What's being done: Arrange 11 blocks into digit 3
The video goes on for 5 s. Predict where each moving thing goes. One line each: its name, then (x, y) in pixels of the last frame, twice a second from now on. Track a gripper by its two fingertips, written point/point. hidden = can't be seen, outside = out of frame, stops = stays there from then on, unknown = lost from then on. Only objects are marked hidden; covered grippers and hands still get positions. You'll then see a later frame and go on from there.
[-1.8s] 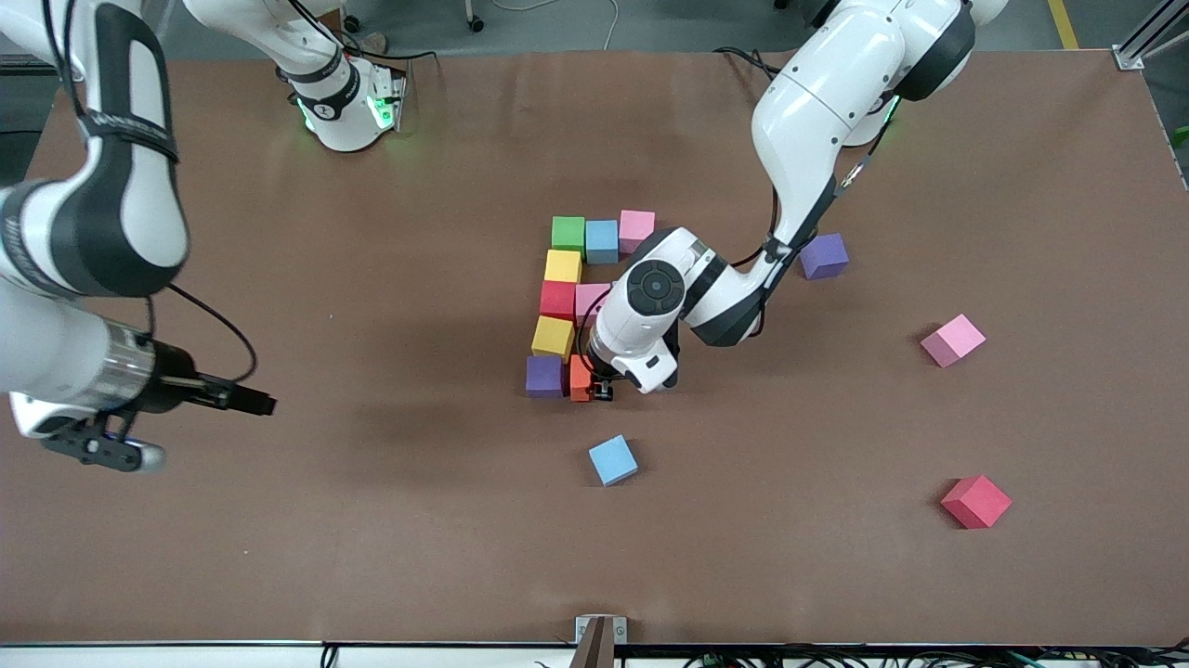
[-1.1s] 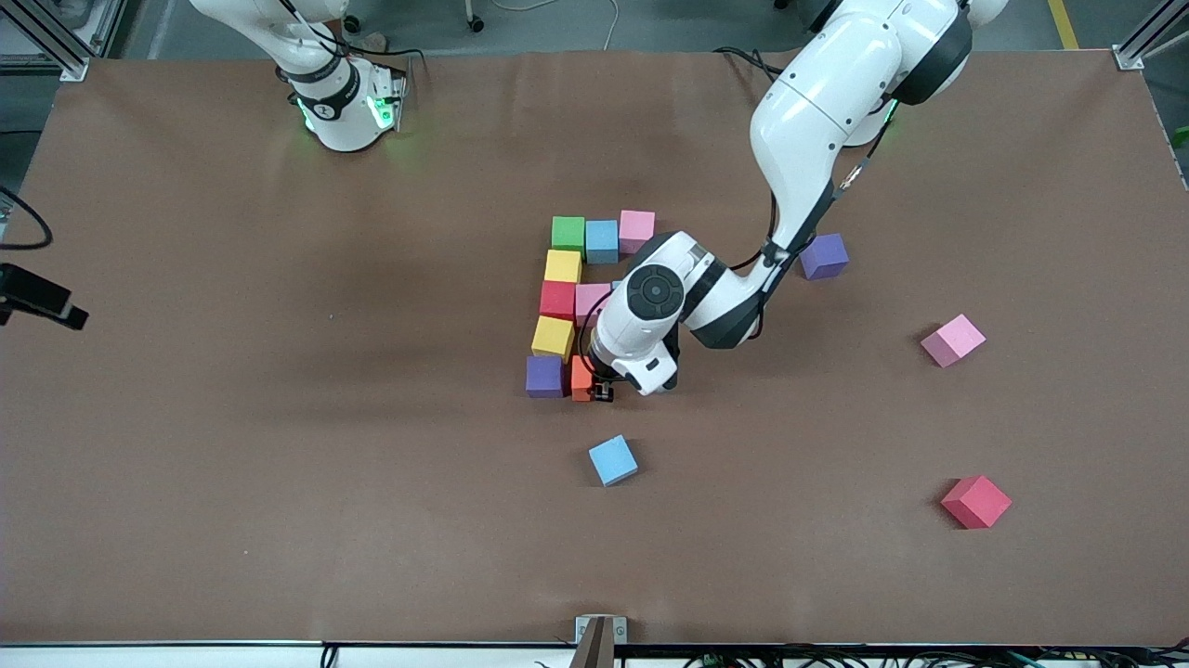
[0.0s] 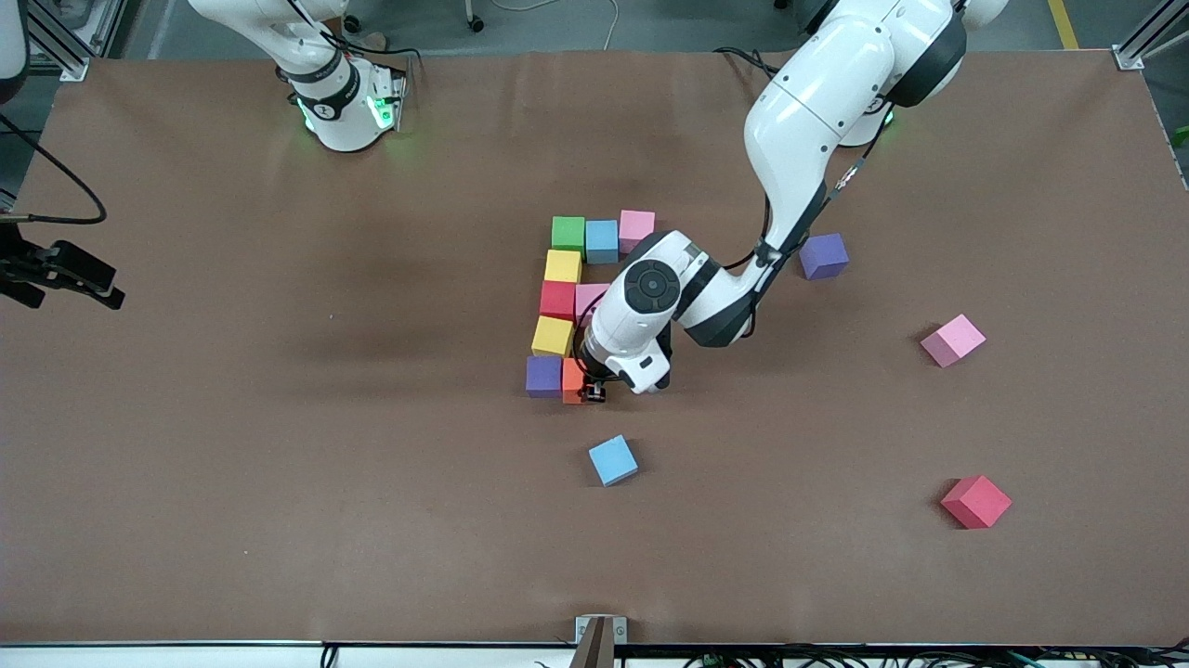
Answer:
robot's left gripper: (583, 383)/(584, 376) (584, 393)/(585, 366) (581, 409)/(584, 361) (616, 436)/(632, 391) (621, 419)/(657, 386) (734, 427)/(776, 394) (858, 450)/(896, 410) (997, 501)/(1028, 459) (995, 516)/(1025, 479) (990, 523)/(1021, 487) (978, 523)/(1009, 489)
robot's right gripper: (45, 302)/(119, 303) (27, 290)/(104, 291) (27, 295)/(104, 296) (17, 296)/(96, 297) (29, 293)/(107, 293) stops

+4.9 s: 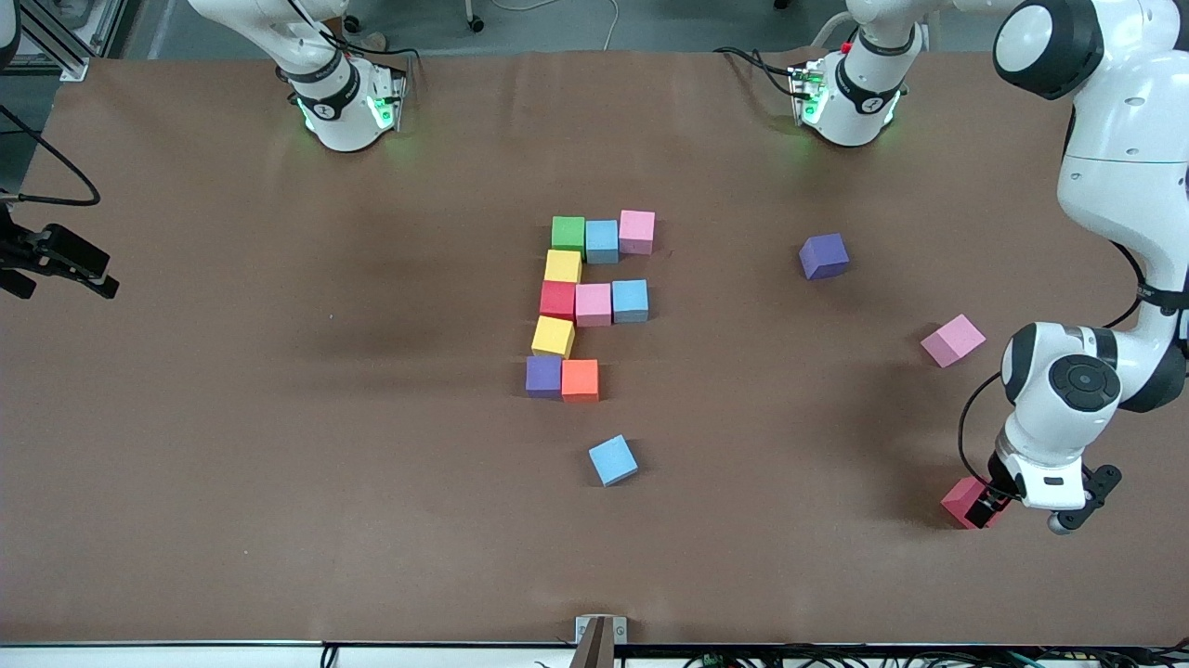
crimson cube: (975, 501) (948, 492) (892, 475) (781, 440) (711, 409) (678, 399) (642, 397) (629, 389) (620, 383) stops
robot's left gripper: (980, 523)/(1011, 489) (976, 517)/(989, 503) (910, 490)/(914, 483) (779, 443)/(782, 435) (718, 414)/(719, 406) (690, 407)/(690, 399) (643, 395)/(643, 392) (632, 389)/(632, 386) (624, 381)/(624, 378) (624, 380)/(624, 377) (622, 392)/(624, 366)

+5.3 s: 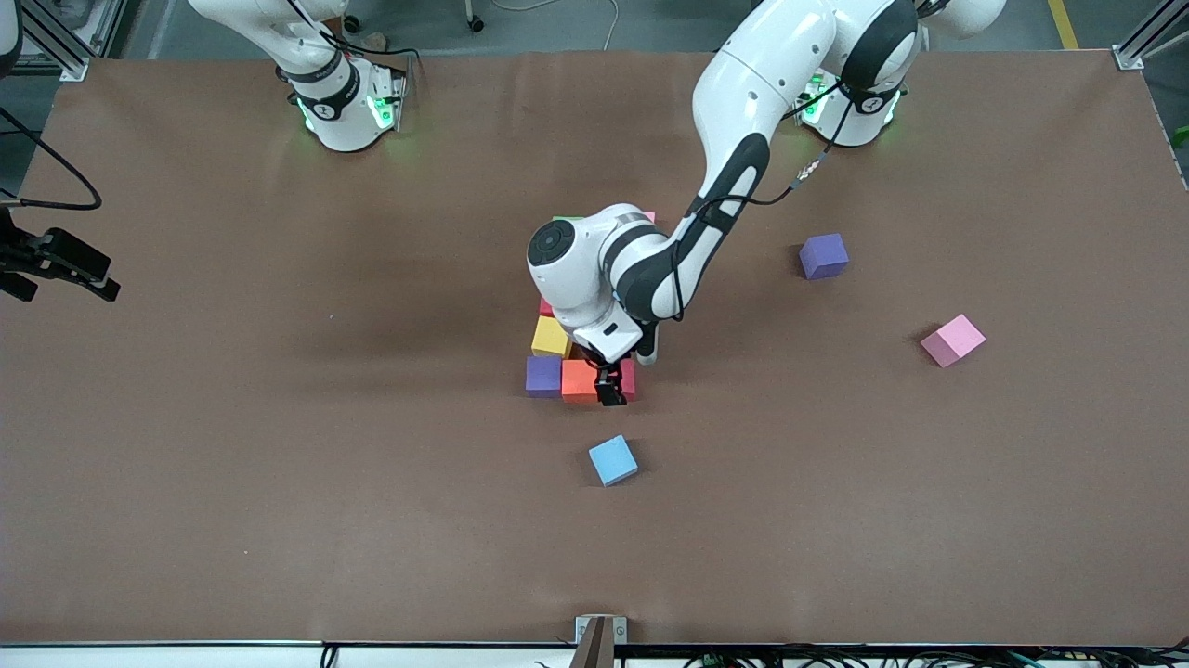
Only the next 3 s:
robot's left gripper: (622, 402)/(625, 359) (621, 408)/(627, 363) (717, 444)/(728, 388) (871, 480)/(894, 421) (988, 433)/(1033, 385) (997, 329)/(1063, 296) (990, 249)/(1065, 233)

